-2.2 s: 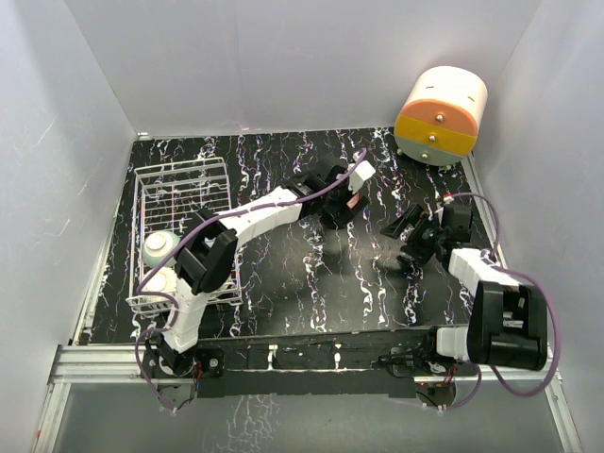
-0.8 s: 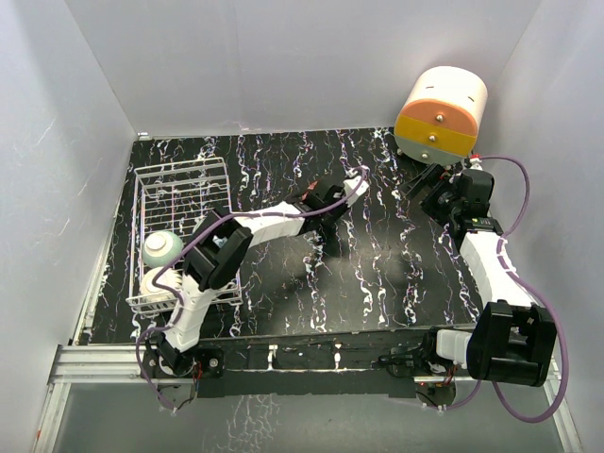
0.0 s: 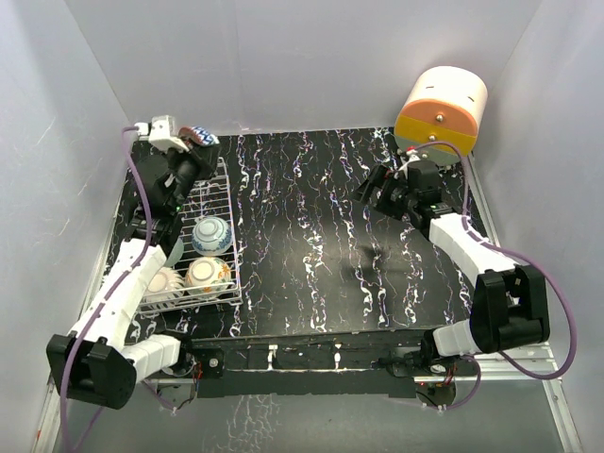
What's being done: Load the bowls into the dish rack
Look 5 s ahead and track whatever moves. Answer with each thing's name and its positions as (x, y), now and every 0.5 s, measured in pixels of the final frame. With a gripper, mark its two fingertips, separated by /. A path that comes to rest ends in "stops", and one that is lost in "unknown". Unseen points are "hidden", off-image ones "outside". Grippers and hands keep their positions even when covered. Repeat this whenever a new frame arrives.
blue zigzag patterned bowl: (199, 138) (177, 192) (183, 184) (186, 194) (187, 202) (186, 196) (186, 188) (186, 192) (186, 197) stops
robot's left gripper: (218, 145)/(220, 144) (184, 181)/(185, 179) (187, 172)/(188, 171) (192, 185)/(193, 183) (191, 190)/(192, 188) (188, 193)/(189, 191) (187, 173)/(188, 171) (189, 178)/(189, 177) (189, 195)/(189, 191) (186, 199)/(186, 191) (180, 202)/(184, 187)
robot's right gripper: (350, 196)/(373, 206) (336, 196)/(361, 204) (337, 196)/(363, 204) (339, 195)/(364, 203) (339, 195)/(364, 203) (339, 199)/(365, 206) stops

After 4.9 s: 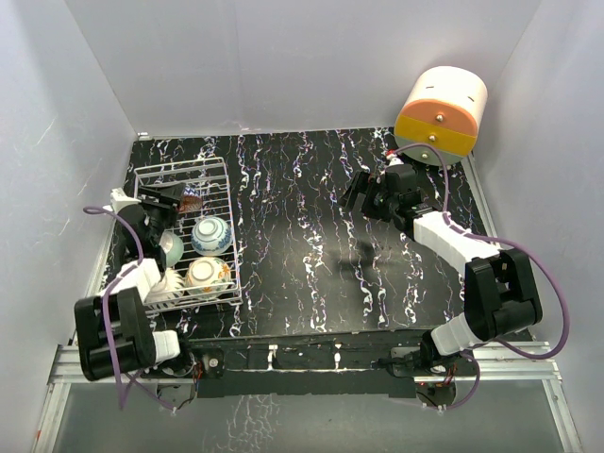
blue zigzag patterned bowl: (185, 200) (184, 204) (184, 212) (183, 215) stops
robot's left gripper: (180, 198)/(183, 183) (182, 215)/(188, 198) (180, 219)/(188, 200) (171, 202)/(182, 183) (162, 216)/(179, 193) (166, 217)/(195, 202) (159, 209)/(190, 195) (163, 206)/(191, 196) (168, 204)/(187, 197) stops
robot's right gripper: (338, 203)/(364, 210) (339, 206)/(364, 213) (338, 208)/(363, 216) (337, 211)/(361, 218) (336, 213)/(360, 220) (335, 214)/(358, 222) (336, 217)/(358, 225) (338, 215)/(360, 223) (339, 215)/(361, 224) (342, 217)/(363, 226) (343, 218)/(364, 227)

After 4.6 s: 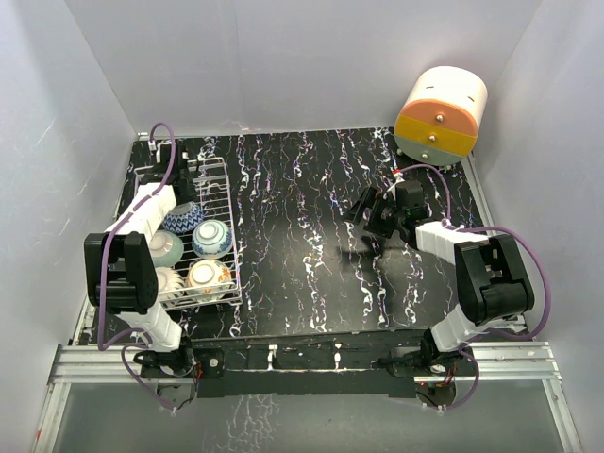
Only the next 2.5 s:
robot's left gripper: (170, 203)/(185, 199) (169, 202)/(185, 197) (167, 192)/(182, 186) (173, 195)/(185, 189) (163, 202)/(193, 187) (161, 174)/(195, 162)
robot's right gripper: (343, 217)/(364, 227) (343, 218)/(364, 227) (343, 218)/(364, 227) (344, 217)/(365, 227) (344, 219)/(365, 228) (325, 211)/(351, 214)

